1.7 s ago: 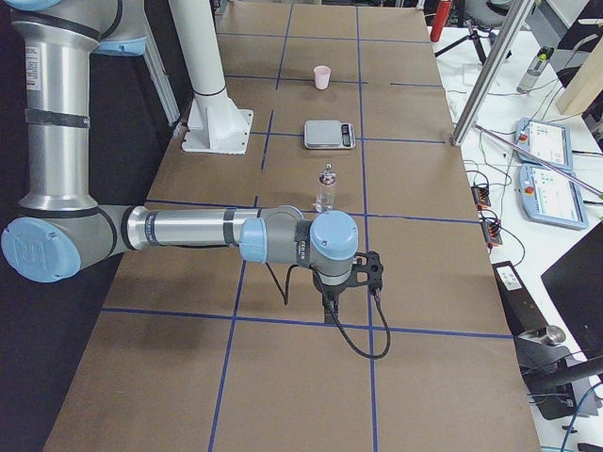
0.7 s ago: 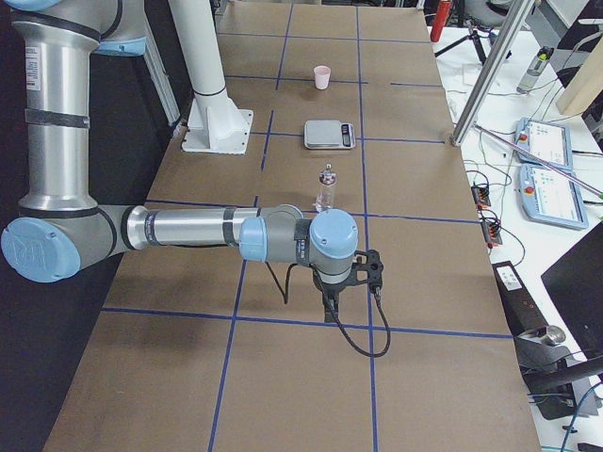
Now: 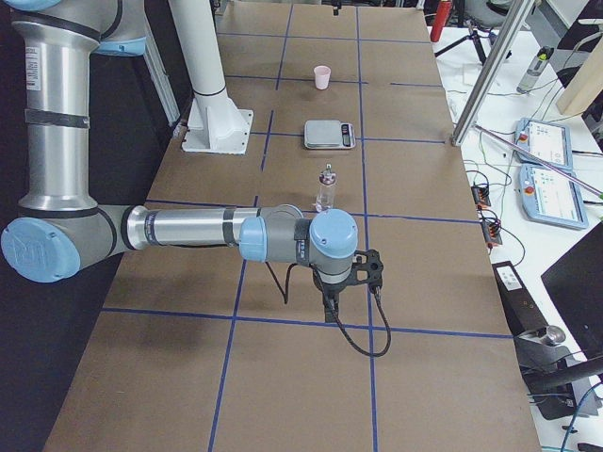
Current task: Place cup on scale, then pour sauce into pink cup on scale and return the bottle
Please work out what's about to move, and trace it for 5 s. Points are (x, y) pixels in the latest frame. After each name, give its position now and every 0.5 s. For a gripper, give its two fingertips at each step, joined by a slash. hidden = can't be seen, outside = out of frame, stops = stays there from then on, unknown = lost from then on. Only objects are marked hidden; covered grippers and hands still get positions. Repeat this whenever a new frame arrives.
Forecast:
pink cup: (322, 77) (322, 77) (322, 77) (322, 77) (322, 77) (322, 77) (321, 74) (320, 76) (323, 88) (325, 100) (327, 109)
robot's left gripper: (338, 9)/(335, 15) (333, 30)/(334, 37) (324, 50)/(327, 58) (323, 60)/(326, 69) (320, 64)/(323, 73) (320, 68)/(322, 74) (320, 70)/(320, 70) (319, 63)/(319, 63) (324, 71)/(324, 71) (320, 94)/(320, 94) (321, 107)/(322, 107)

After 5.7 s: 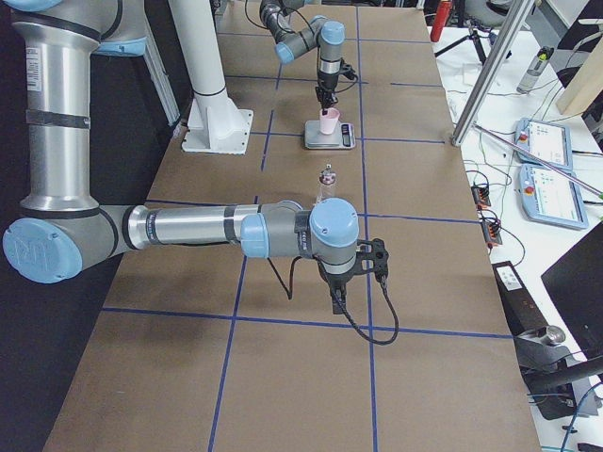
robot's left gripper: (324, 114)/(324, 114) (322, 114)/(325, 116) (317, 101)/(327, 111) (317, 80)/(325, 89) (324, 59)/(330, 68) (339, 37)/(343, 47) (351, 16)/(353, 27) (355, 5)/(356, 17) (353, 4)/(353, 17) (350, 2)/(348, 14) (350, 1)/(348, 14)
robot's right gripper: (336, 272)/(339, 306) (337, 271)/(340, 305) (339, 267)/(342, 301) (342, 248)/(345, 281) (338, 190)/(339, 219) (323, 151)/(323, 176) (305, 138)/(303, 160) (298, 157)/(295, 178) (304, 178)/(302, 198) (311, 177)/(310, 196) (316, 182)/(315, 200)

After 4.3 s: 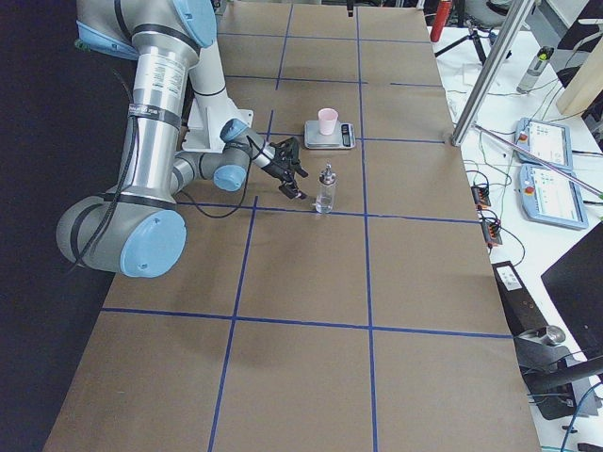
robot's right gripper: (307, 178)/(305, 198) (314, 178)/(313, 197) (317, 184)/(316, 202) (319, 184)/(318, 202) (319, 187)/(318, 205) (319, 189)/(319, 206) (322, 190)/(322, 206) (324, 188)/(324, 204) (327, 190)/(327, 207) (329, 190)/(328, 206) (333, 185)/(333, 198)

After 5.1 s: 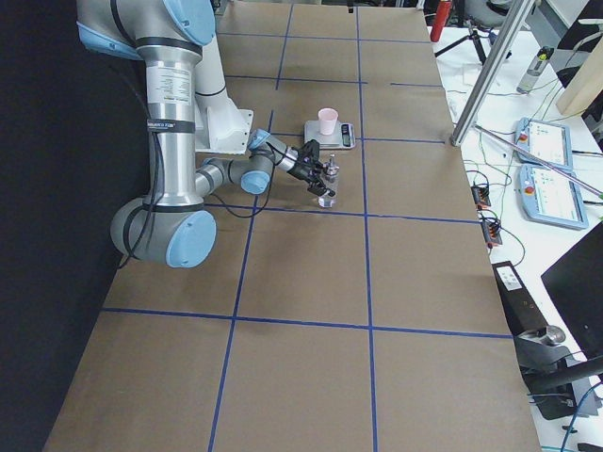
clear glass sauce bottle: (329, 184) (334, 163) (339, 142) (343, 130) (346, 126) (349, 122) (350, 121) (347, 120) stops
robot's left gripper: outside/(350, 12) outside/(350, 12) outside/(348, 11) outside outside outside outside outside/(339, 1) stops
robot's right gripper: (335, 182)/(335, 194) (339, 161)/(341, 172) (344, 140)/(349, 149) (349, 129)/(355, 136) (354, 128)/(360, 131) (355, 126)/(361, 125) (355, 129)/(361, 125) (351, 126)/(357, 120) (347, 127)/(351, 118) stops

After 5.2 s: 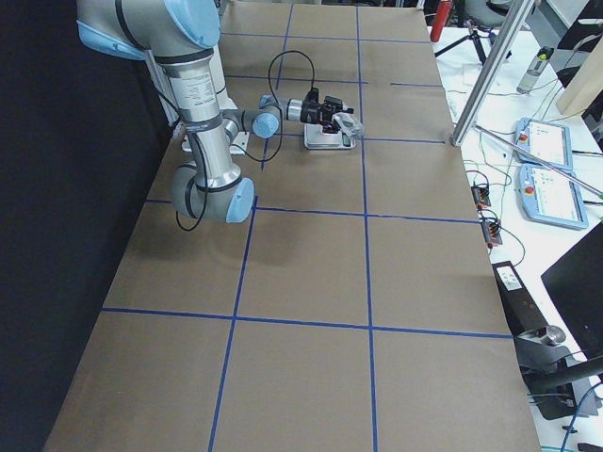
clear glass sauce bottle: (345, 121) (347, 117) (348, 116) (349, 114) (350, 110) (350, 109) (349, 112) (348, 115) (347, 118) (346, 119) (344, 112)
robot's right gripper: (352, 127)/(354, 113) (353, 124)/(355, 108) (354, 124)/(355, 107) (354, 123)/(356, 105) (355, 119)/(357, 101) (355, 118)/(356, 100) (354, 120)/(357, 103) (354, 122)/(357, 106) stops

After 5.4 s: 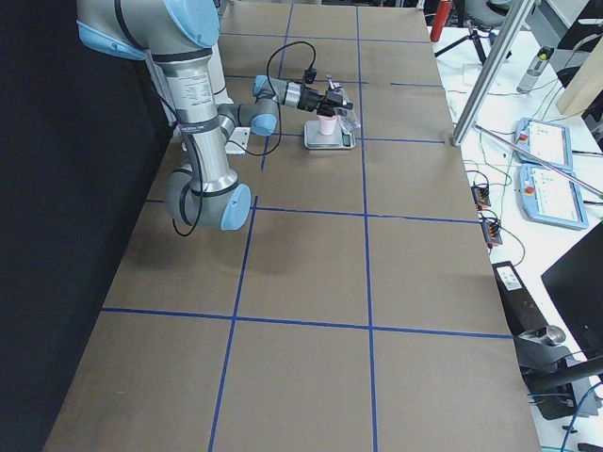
clear glass sauce bottle: (343, 107) (341, 114) (340, 121) (339, 133) (339, 150) (338, 167) (337, 179) (336, 187) (337, 189) stops
robot's right gripper: (348, 115)/(353, 108) (344, 119)/(349, 117) (342, 123)/(346, 129) (349, 133)/(350, 144) (351, 145)/(350, 158) (348, 164)/(345, 177) (344, 184)/(340, 196) (342, 189)/(338, 201) (343, 191)/(338, 203) (345, 192)/(340, 204) (349, 192)/(343, 205)

